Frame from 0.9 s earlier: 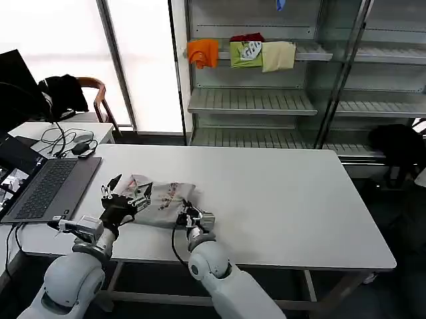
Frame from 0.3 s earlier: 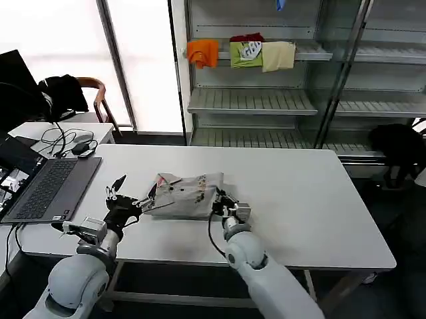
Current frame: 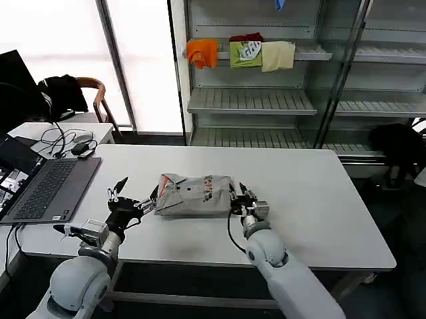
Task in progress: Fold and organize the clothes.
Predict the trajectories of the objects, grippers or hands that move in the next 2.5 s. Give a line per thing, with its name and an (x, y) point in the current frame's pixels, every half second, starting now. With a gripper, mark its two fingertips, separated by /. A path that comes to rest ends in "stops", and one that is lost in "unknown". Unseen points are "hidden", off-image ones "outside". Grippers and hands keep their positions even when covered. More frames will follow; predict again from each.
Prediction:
robot's left gripper: (130, 176)/(156, 182) (130, 180)/(156, 186) (112, 202)/(138, 205) (103, 210)/(130, 212) (102, 213)/(129, 215) (101, 213)/(128, 215)
robot's right gripper: (221, 184)/(242, 182) (264, 179)/(288, 175) (307, 199)/(337, 198) (319, 209)/(350, 209) (324, 210)/(355, 211) (323, 211)/(355, 212)

